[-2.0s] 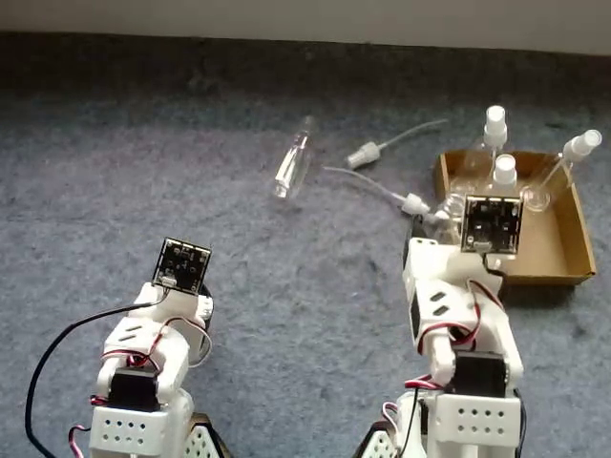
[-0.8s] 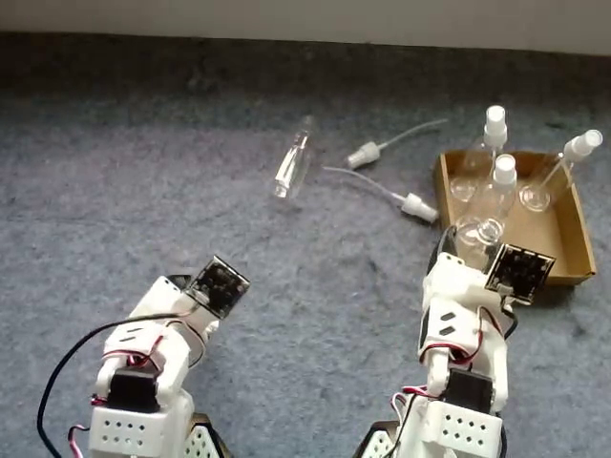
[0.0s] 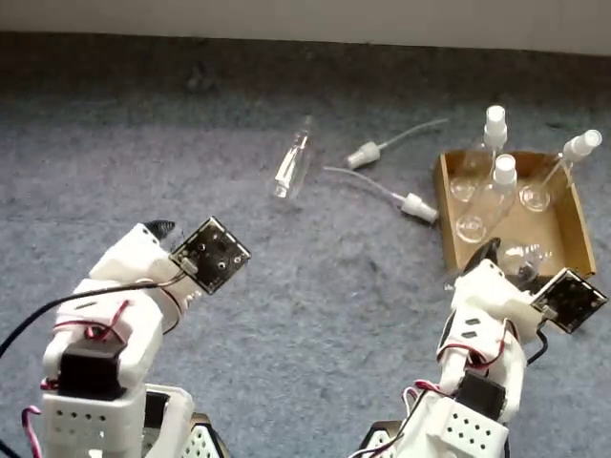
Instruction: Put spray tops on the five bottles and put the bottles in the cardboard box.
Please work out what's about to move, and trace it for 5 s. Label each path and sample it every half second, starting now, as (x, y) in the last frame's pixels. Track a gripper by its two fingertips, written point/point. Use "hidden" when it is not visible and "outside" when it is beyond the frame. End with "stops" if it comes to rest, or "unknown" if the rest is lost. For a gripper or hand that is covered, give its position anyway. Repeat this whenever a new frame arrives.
clear plastic bottle: (502, 266) (541, 287) (578, 322) hidden hidden hidden hidden hidden hidden hidden hidden
left gripper: (175, 224)/(182, 234) (265, 219)/(268, 232) (316, 214)/(316, 229) (340, 198)/(342, 213) (364, 181)/(367, 197) (383, 175)/(386, 190) (394, 184)/(394, 198) (405, 192)/(402, 206) (415, 193)/(406, 215) (413, 195)/(404, 220) (409, 192)/(402, 215)
right gripper: (498, 239)/(530, 269) (550, 256)/(571, 294) (606, 298)/(609, 334) (608, 324)/(609, 360) (609, 351)/(609, 385) (609, 367)/(609, 401) outside outside outside outside outside

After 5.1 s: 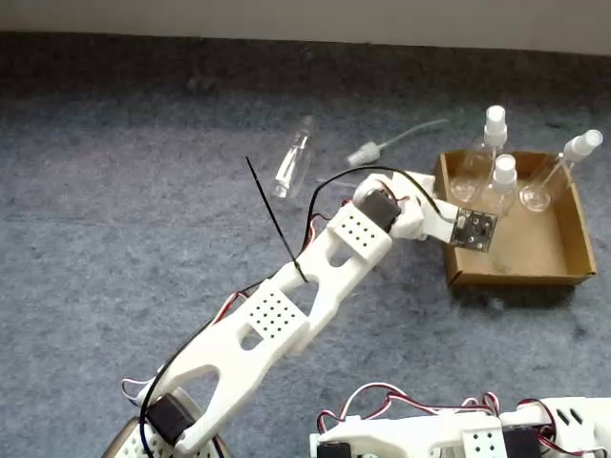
clear plastic bottle: hidden hidden hidden hidden hidden hidden hidden hidden hidden (579, 329) (520, 261)
white spray top with tube: (389, 195) (386, 191) (383, 188) (382, 187) (382, 187) (382, 188) (372, 201) hidden hidden hidden hidden
left gripper: (409, 191)/(402, 214) (406, 189)/(401, 212) (404, 186)/(399, 211) (395, 179)/(392, 204) (393, 182)/(391, 207) (396, 187)/(392, 208) (391, 203)/(386, 216) (375, 206)/(373, 217) (356, 195)/(358, 206) (336, 183)/(341, 193) (296, 167)/(303, 176)
right gripper: outside outside outside outside outside outside outside outside outside (592, 304)/(602, 339) (509, 232)/(547, 257)

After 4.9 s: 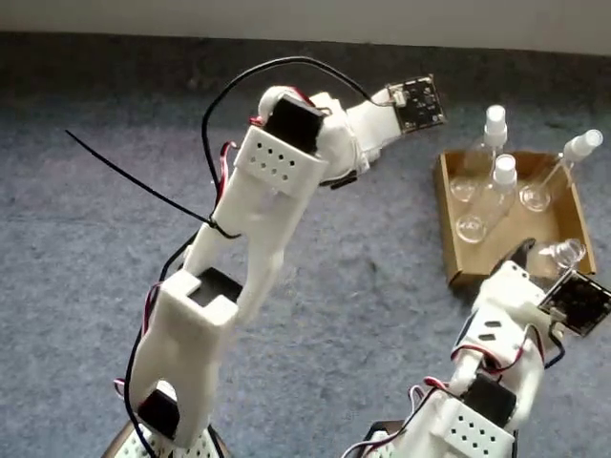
clear plastic bottle: (539, 269) (443, 236) (366, 238) (365, 234) (361, 239) (360, 245) stops
white spray top with tube: hidden hidden hidden (204, 182) (232, 135) (294, 129) (288, 108) (238, 116) (254, 147) (312, 140) (343, 146)
left gripper: (311, 167)/(317, 177) (243, 165)/(252, 174) (212, 165)/(223, 172) (210, 148)/(225, 152) (229, 98)/(249, 102) (296, 73)/(327, 81) (285, 46)/(326, 57) (230, 55)/(275, 69) (258, 91)/(295, 104) (313, 88)/(345, 100) (343, 92)/(377, 107)
right gripper: (533, 239)/(567, 271) (419, 210)/(467, 216) (336, 212)/(386, 208) (334, 201)/(386, 195) (331, 215)/(372, 199) (331, 224)/(371, 208) (331, 227)/(370, 211) (331, 227)/(370, 211) (331, 226)/(372, 210) stops

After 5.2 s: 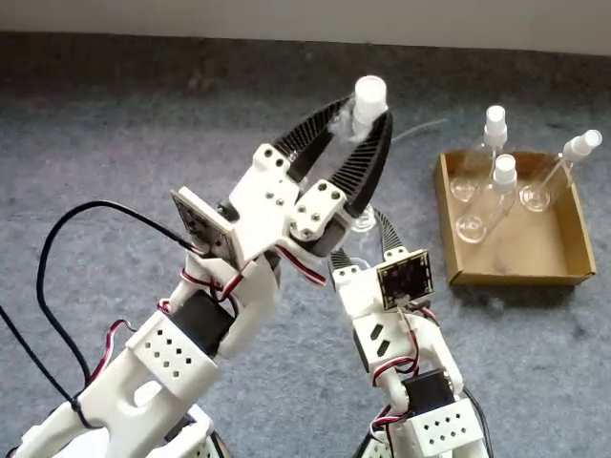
white spray top with tube: (355, 149) (358, 153) (355, 167) (348, 215) (353, 216) (357, 217) (359, 217) (359, 219) (357, 226) (358, 224) (359, 220)
left gripper: (355, 94)/(390, 110) (354, 103)/(390, 117) (347, 124)/(378, 135) (325, 185)/(359, 195) (330, 188)/(364, 197) (336, 189)/(368, 199) (342, 188)/(371, 200) (345, 190)/(372, 204) (344, 196)/(370, 211) (345, 195)/(370, 210) (346, 191)/(371, 206)

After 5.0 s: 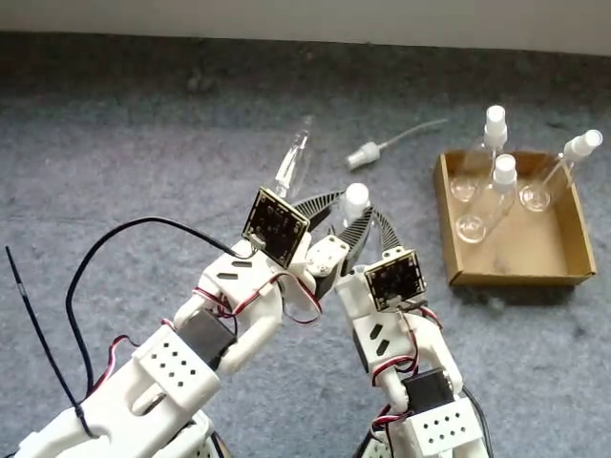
clear plastic bottle: (361, 244) (362, 244) (361, 244) (363, 242) (365, 240) (366, 239) (365, 241) (365, 242) (365, 242) (364, 245) (379, 244)
white spray top with tube: (359, 220) (361, 217) (357, 218) (357, 218) (360, 215) (362, 212) (362, 213) (362, 214) (362, 214) (361, 216) (378, 213)
left gripper: (346, 191)/(371, 206) (348, 187)/(374, 201) (340, 188)/(369, 200) (336, 192)/(369, 205) (332, 203)/(376, 220) (325, 209)/(378, 232) (277, 226)/(309, 239) (235, 249)/(250, 253) (219, 268)/(231, 269) (220, 283)/(233, 285) (221, 295)/(234, 298)
right gripper: (331, 225)/(371, 208) (333, 224)/(374, 207) (331, 225)/(370, 206) (332, 223)/(372, 204) (334, 218)/(376, 202) (336, 216)/(378, 200) (336, 219)/(378, 204) (336, 221)/(378, 207) (336, 221)/(379, 207) (337, 224)/(376, 210) (353, 222)/(394, 210)

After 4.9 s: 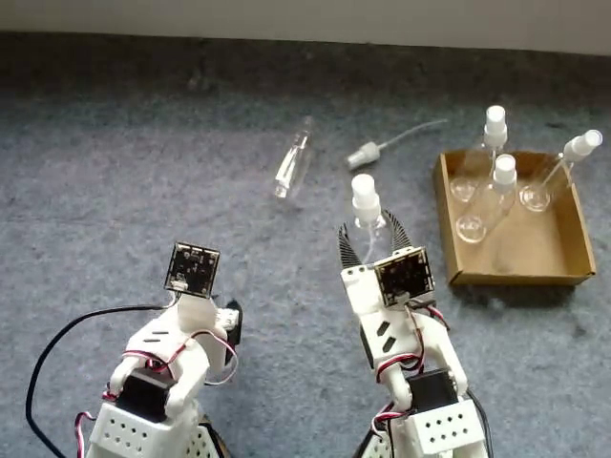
clear plastic bottle: (369, 245) (416, 239) (460, 233) (568, 246) (595, 255) (600, 234) (592, 224) (574, 213) (567, 212) (564, 213) (560, 214)
white spray top with tube: (368, 215) (418, 207) (468, 196) (584, 215) (602, 236) (607, 220) (608, 207) (591, 193) (583, 187) (577, 184) (572, 180)
right gripper: (344, 223)/(384, 210) (391, 215)/(437, 212) (439, 199)/(486, 201) (559, 198)/(609, 222) (603, 206)/(609, 244) (609, 190)/(609, 226) (609, 180)/(609, 213) (579, 173)/(609, 197) (567, 174)/(608, 191) (560, 176)/(604, 188) (554, 178)/(599, 185)

